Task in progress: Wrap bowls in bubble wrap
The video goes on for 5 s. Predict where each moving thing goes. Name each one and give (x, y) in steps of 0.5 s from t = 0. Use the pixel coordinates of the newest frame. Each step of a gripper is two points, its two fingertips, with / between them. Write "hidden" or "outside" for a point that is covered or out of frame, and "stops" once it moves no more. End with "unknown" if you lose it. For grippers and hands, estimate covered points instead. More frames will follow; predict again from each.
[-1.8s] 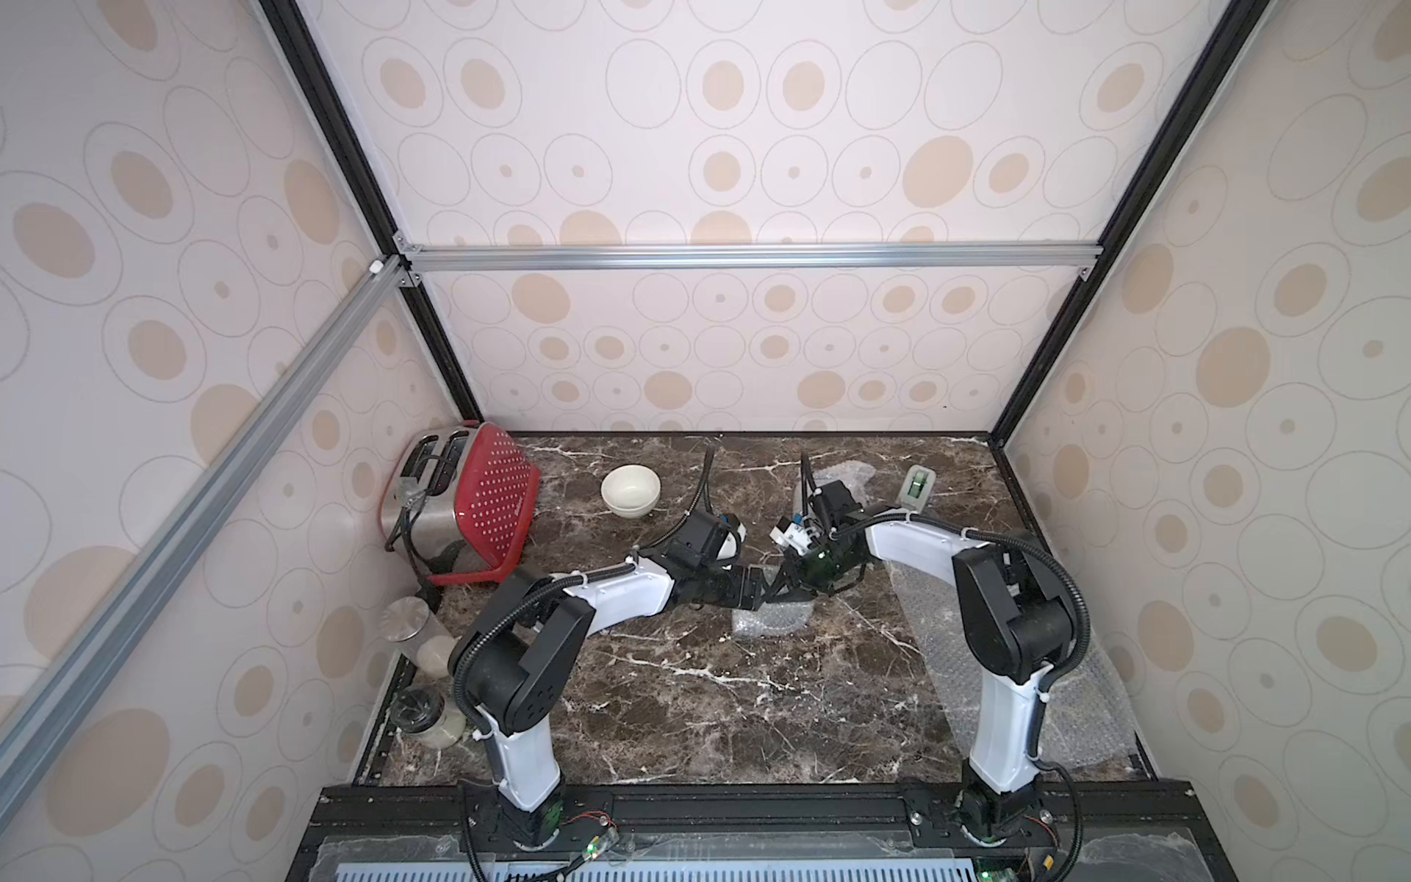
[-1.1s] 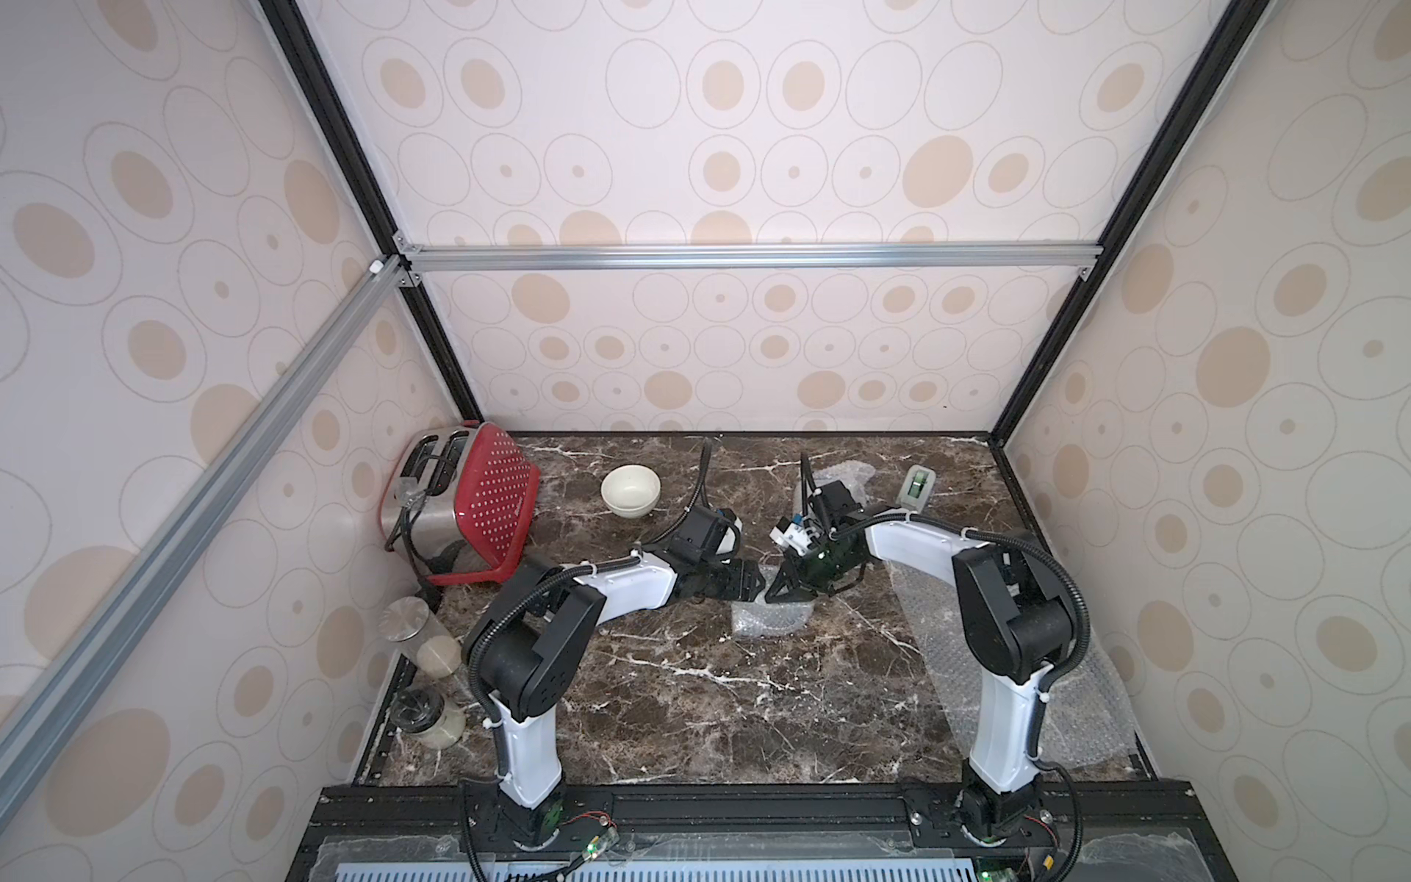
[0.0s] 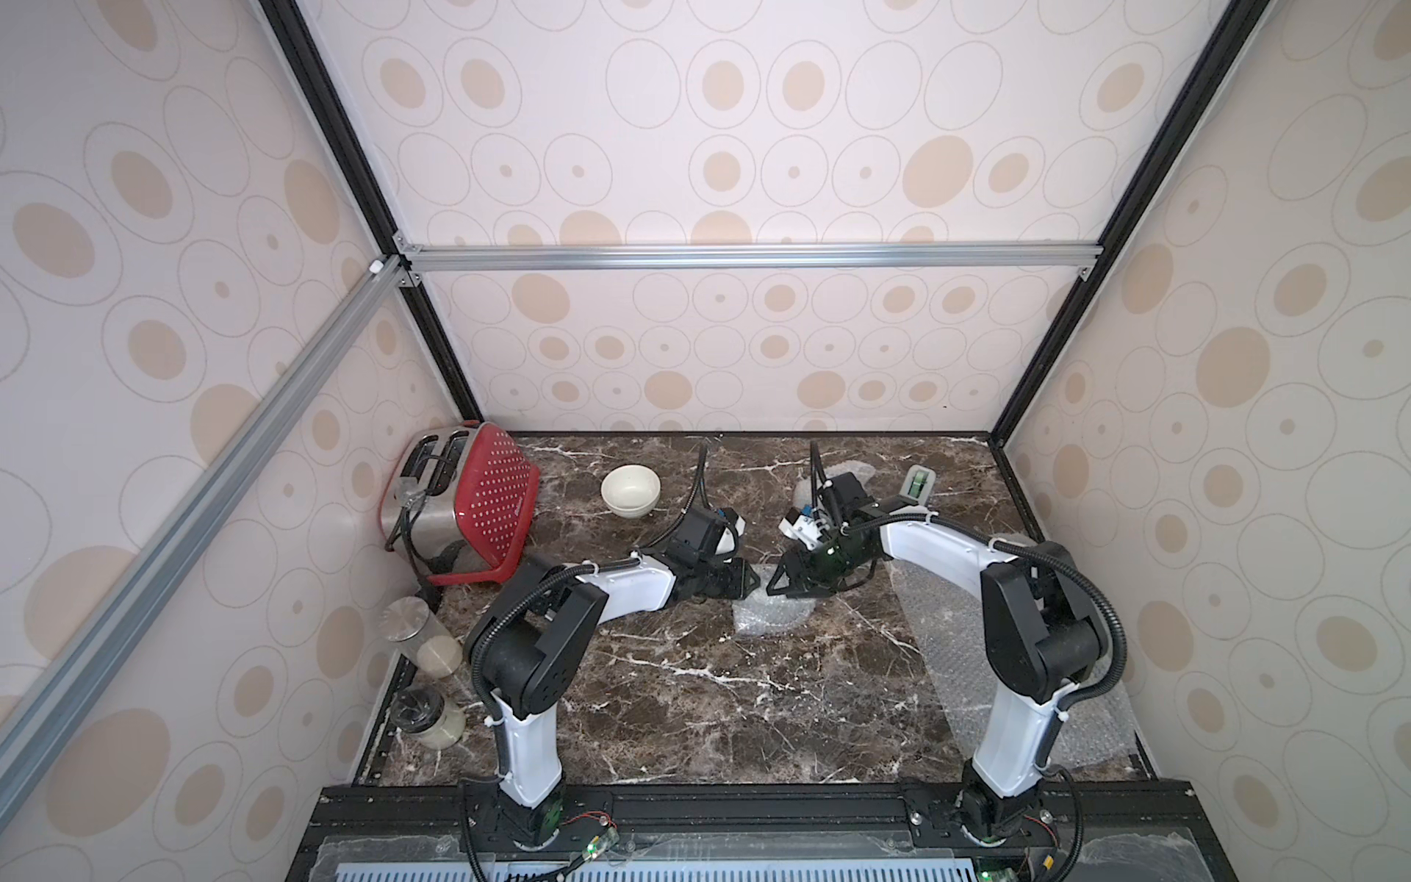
bubble-wrapped bowl: (772, 602) (772, 598) (772, 600) (774, 600) (778, 600) (778, 596) (777, 588) (767, 560) (758, 532) (750, 503) (750, 503)
robot's left gripper: (745, 581)/(757, 581) (743, 581)/(754, 581) (742, 581)/(753, 582) (743, 582)/(753, 582) (733, 572)/(762, 574) (699, 572)/(736, 571) (672, 588)/(708, 582) (671, 587)/(708, 581) (671, 584)/(707, 578) (662, 583)/(699, 576) (612, 571)/(647, 555)
robot's right gripper: (769, 592)/(787, 596) (776, 588)/(778, 588) (765, 599)/(766, 599) (773, 596)/(774, 597) (784, 571)/(785, 571) (802, 616)/(814, 619) (782, 638)/(795, 641) (766, 597)/(779, 600) (740, 536)/(753, 540) (751, 541)/(769, 545) (873, 601)/(896, 610)

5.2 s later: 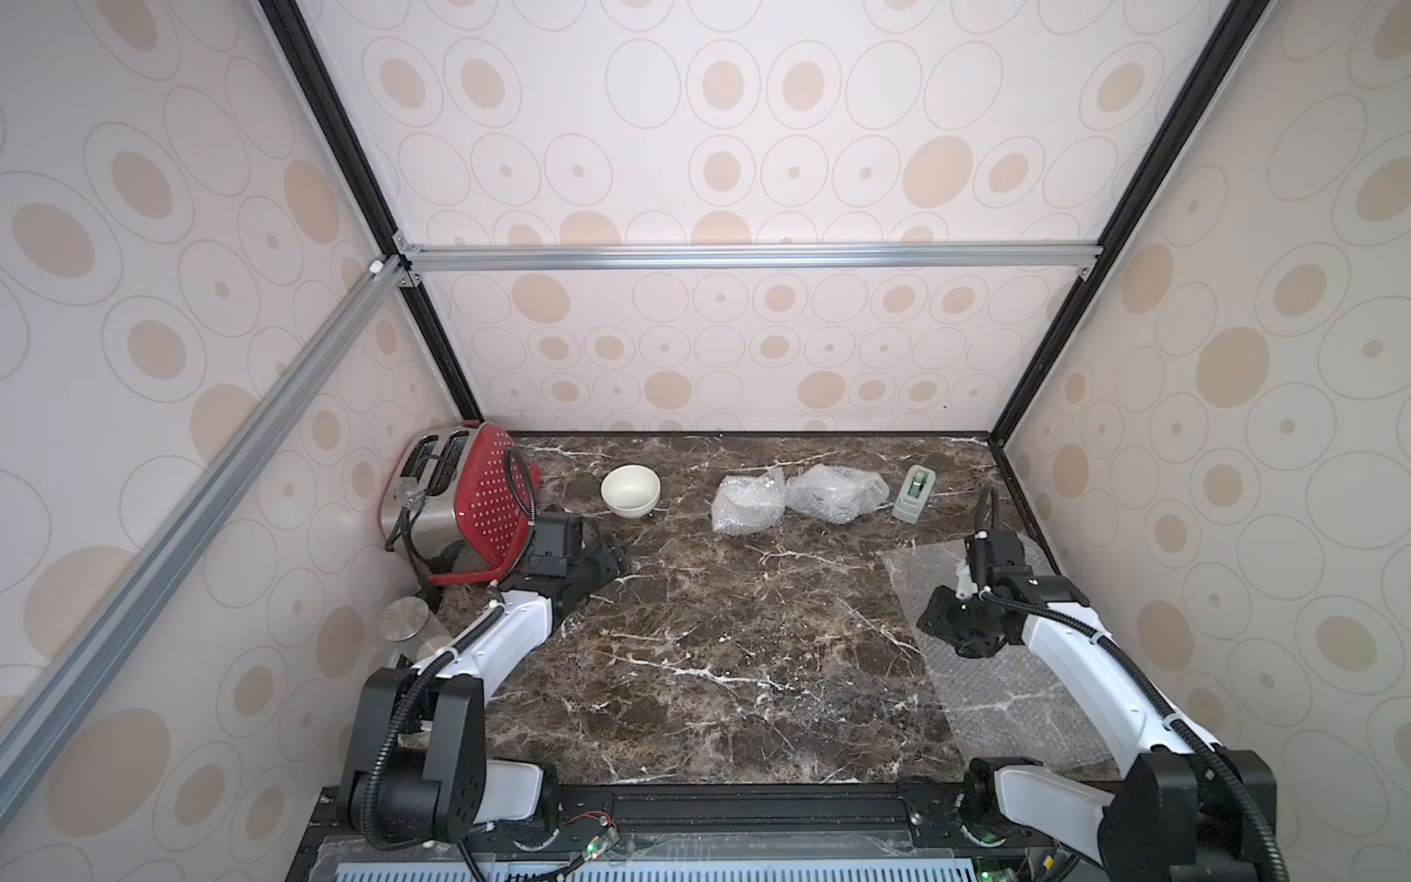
bubble wrap sheet: (1005, 655) (1005, 653) (952, 643) (879, 641) (830, 640) stops
white bowl: (631, 490) (631, 490) (631, 490) (631, 490) (631, 490) (631, 490) (631, 490) (633, 491) (632, 490) (671, 509) (746, 545)
robot's left gripper: (592, 572)/(625, 550) (599, 576)/(629, 554) (601, 571)/(631, 548) (603, 567)/(632, 545) (601, 566)/(631, 544) (598, 567)/(633, 541) (599, 526)/(626, 504) (604, 509)/(620, 497) (613, 517)/(615, 516) (655, 487)/(657, 486) (742, 562)/(745, 562)
robot's right gripper: (920, 624)/(944, 637) (916, 666)/(939, 678) (909, 664)/(910, 664) (782, 635)/(783, 635) (747, 651)/(748, 651) (735, 660)/(736, 660) (734, 634)/(754, 637) (753, 630)/(774, 631) (767, 617)/(788, 619) (850, 594)/(868, 602) (876, 612)/(895, 622)

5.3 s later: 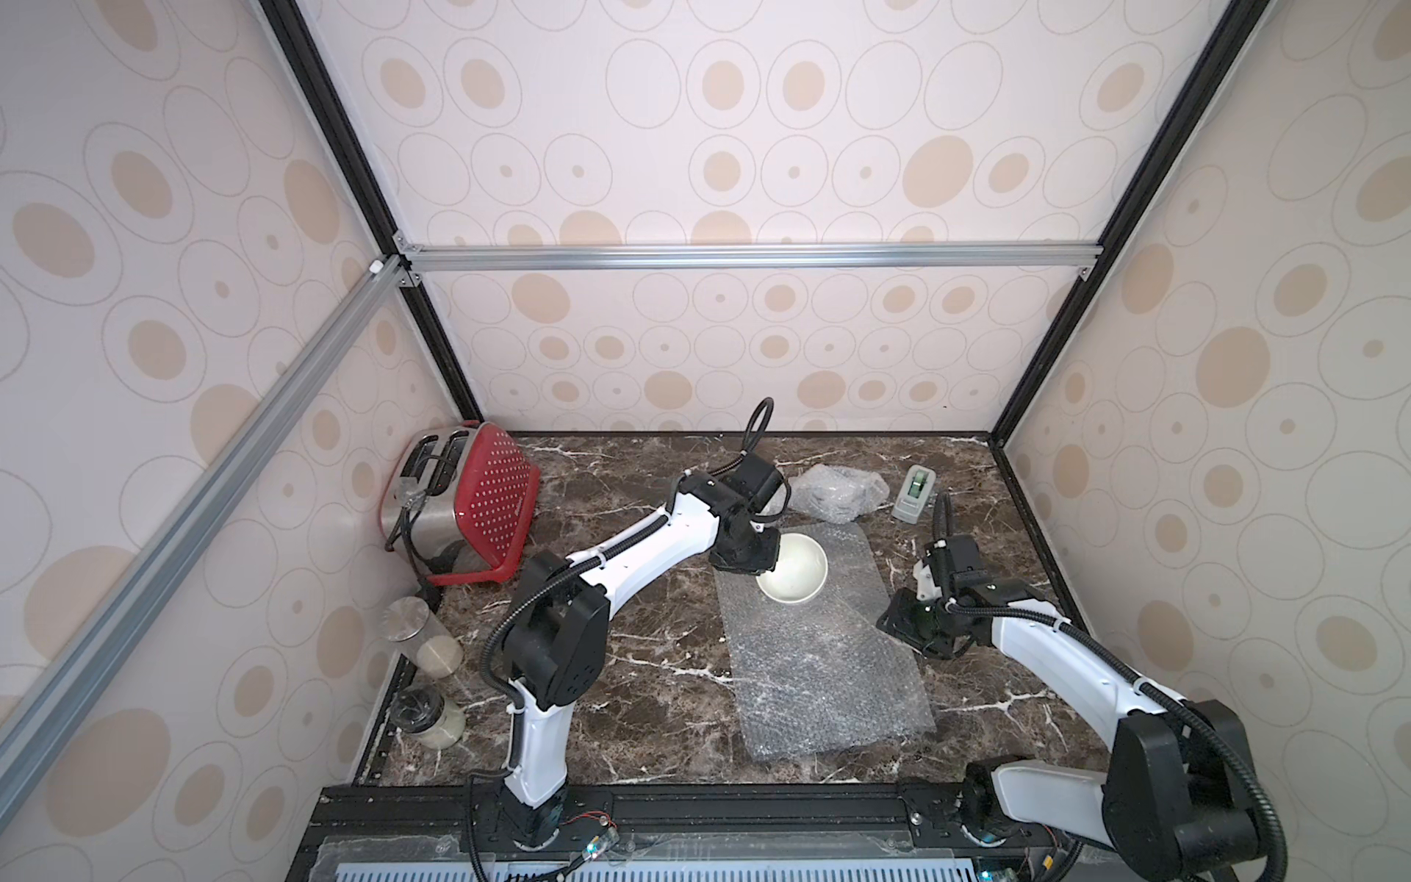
white bowl: (791, 567) (816, 608) (822, 620) (826, 626) stops
robot's left gripper: (762, 570)/(765, 570) (793, 611)/(796, 611) (781, 602)/(814, 610) (759, 587)/(797, 595) (737, 588)/(775, 593) (746, 597)/(782, 601) (745, 601)/(781, 605) (766, 613)/(801, 619) (769, 628)/(803, 634) (762, 621)/(797, 626) (766, 615)/(806, 619)
robot's right gripper: (880, 624)/(899, 635) (892, 634)/(912, 647) (898, 654)/(917, 666) (888, 689)/(890, 690) (898, 678)/(917, 690) (902, 565)/(918, 577) (896, 558)/(910, 568) (895, 562)/(896, 563) (882, 549)/(883, 550) (855, 600)/(857, 601) (836, 641)/(838, 642)

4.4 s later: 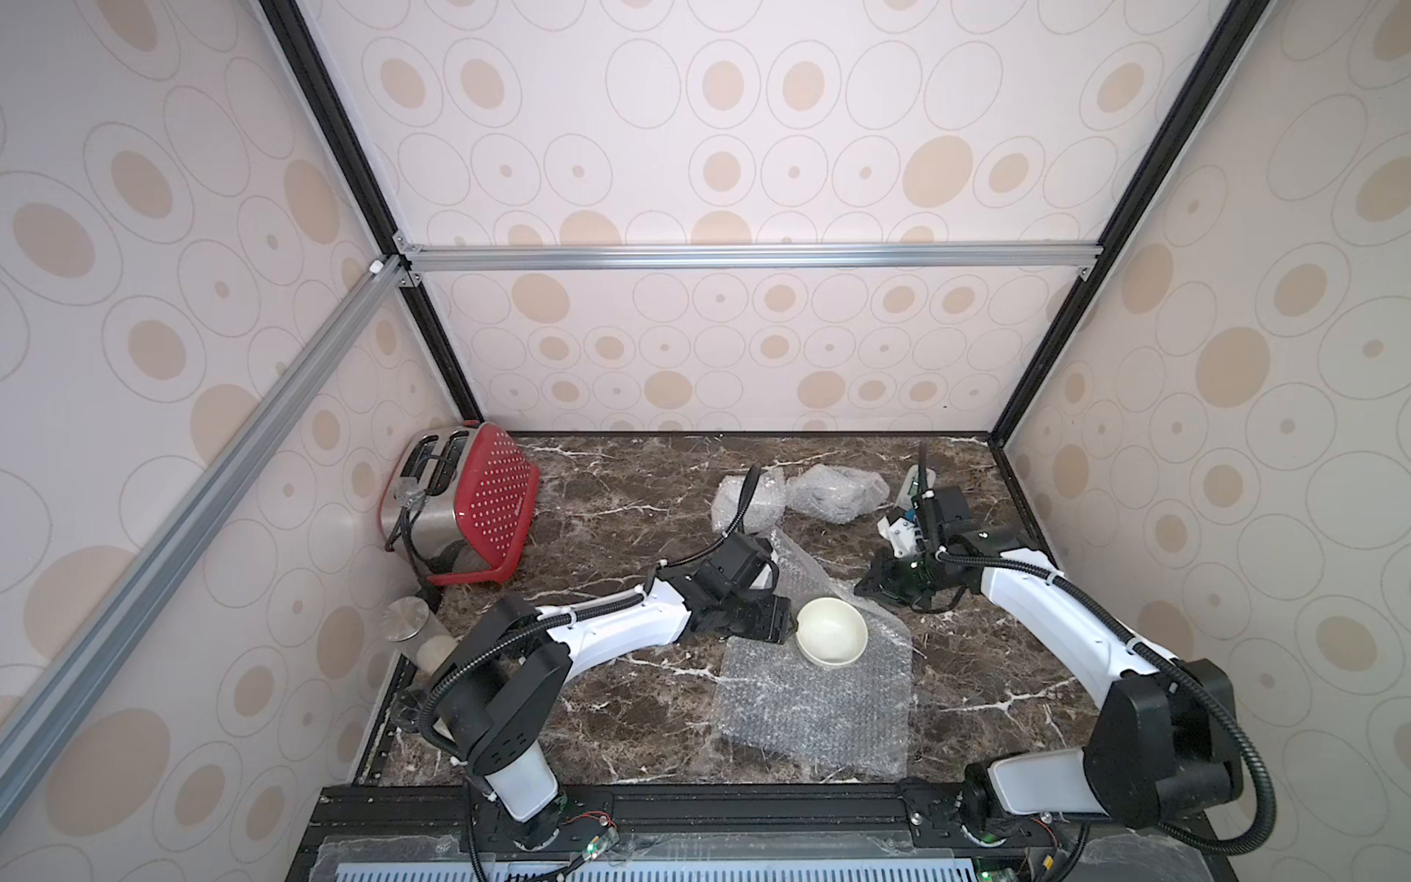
bubble wrap sheet: (818, 661) (816, 665) (816, 666) (816, 666) (816, 666) (816, 666) (816, 666) (804, 664) (801, 662) (797, 657) (780, 656)
robot's left gripper: (762, 623)/(797, 629) (765, 614)/(804, 618) (767, 627)/(808, 629) (771, 631)/(810, 632) (770, 632)/(808, 634) (770, 632)/(808, 634) (770, 632)/(808, 634) (763, 632)/(806, 634) (749, 636)/(791, 636) (688, 589)/(729, 580) (686, 561)/(723, 551)
robot's right gripper: (857, 591)/(859, 592) (839, 640)/(842, 641) (830, 641)/(833, 642) (826, 640)/(838, 643) (841, 607)/(861, 612) (841, 610)/(866, 609) (833, 617)/(855, 613) (848, 618)/(852, 616) (846, 617)/(850, 616) (847, 606)/(851, 604) (820, 614)/(823, 612)

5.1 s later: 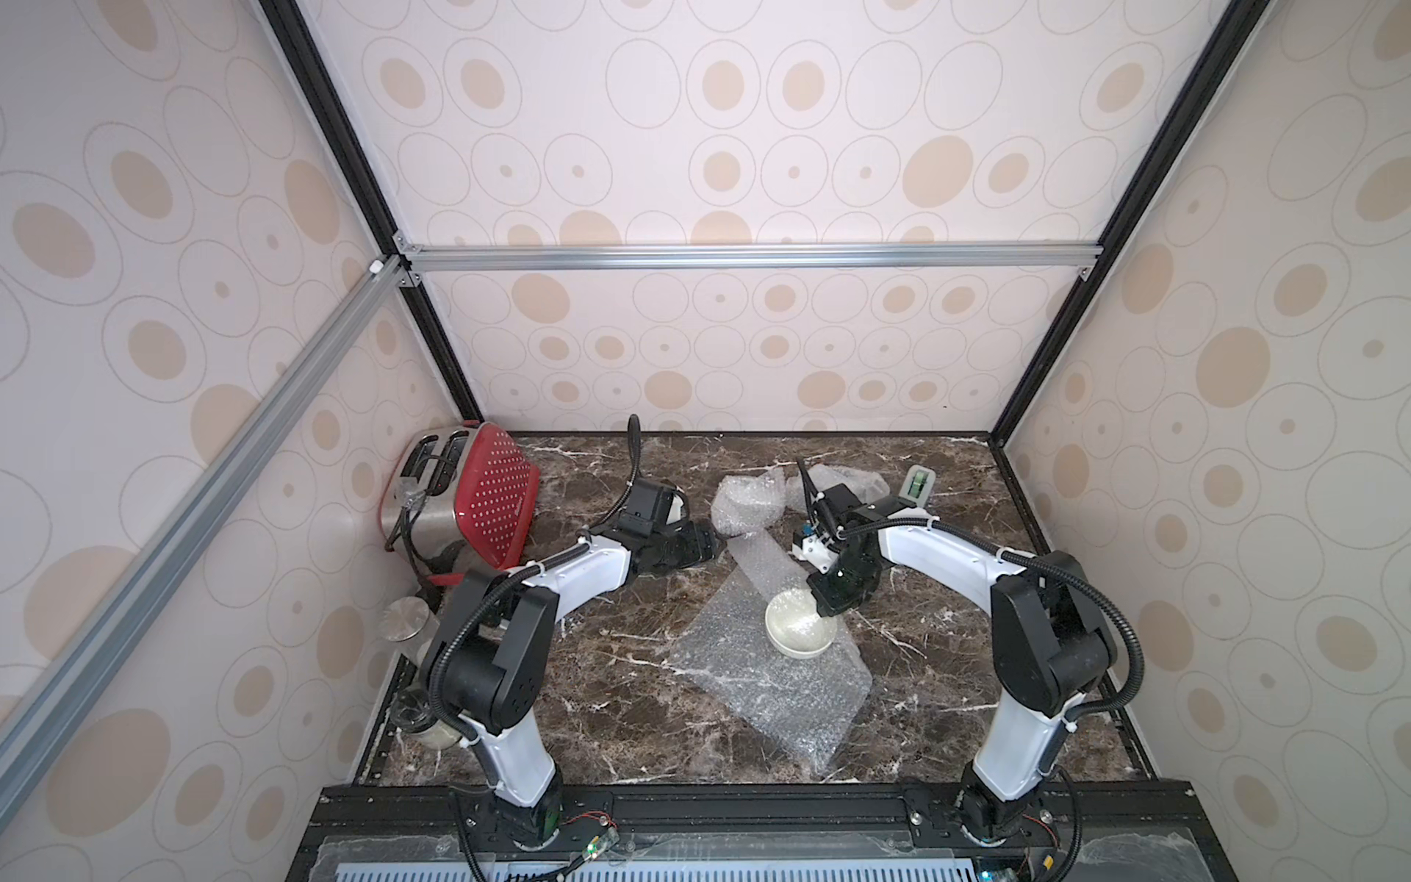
white bowl: (802, 624) (825, 620) stops
robot's left gripper: (692, 556)/(726, 544) (721, 535)/(752, 523) (742, 541)/(764, 531) (743, 550)/(757, 543) (749, 536)/(751, 536) (758, 548)/(759, 547) (825, 608)/(826, 608) (849, 632)/(850, 631) stops
robot's right gripper: (821, 613)/(825, 611) (846, 613)/(850, 612) (847, 613)/(851, 612) (847, 614)/(851, 613) (848, 612)/(852, 611) (851, 609)/(855, 608) (851, 609)/(855, 608) (850, 607)/(854, 607) (846, 599)/(862, 598) (846, 583)/(867, 584) (834, 601)/(856, 603)

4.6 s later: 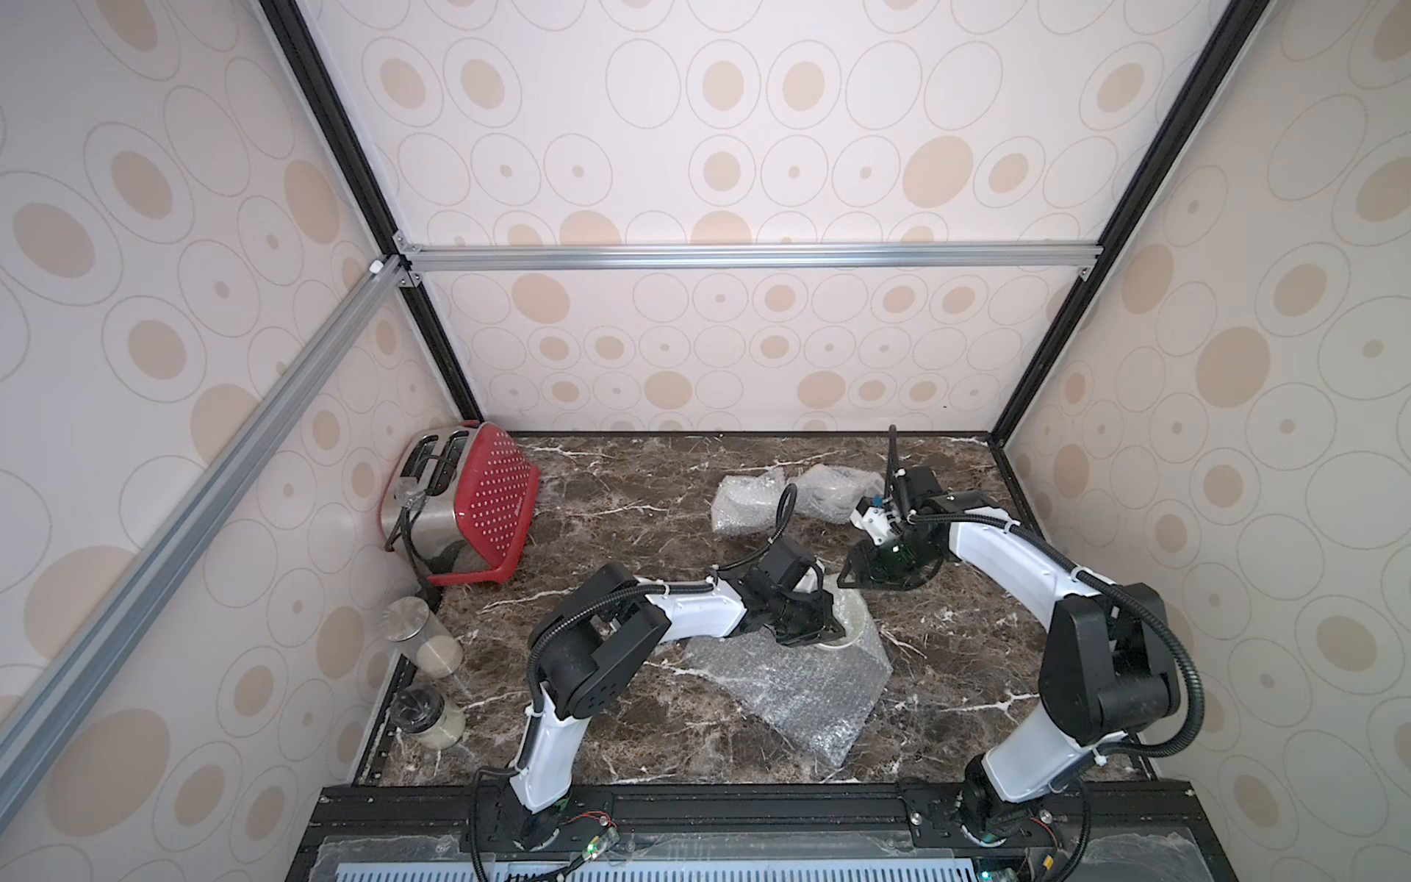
robot's left gripper: (844, 637)/(845, 636) (843, 636)/(845, 636) (840, 633)/(842, 632) (778, 625)/(803, 618) (680, 616)/(706, 604) (684, 596)/(709, 586) (709, 590)/(715, 588) (725, 569)/(726, 569) (805, 563)/(806, 563) (865, 584)/(866, 584) (842, 589)/(844, 589)
robot's right gripper: (840, 584)/(862, 586) (832, 604)/(854, 605) (846, 612)/(853, 612) stops

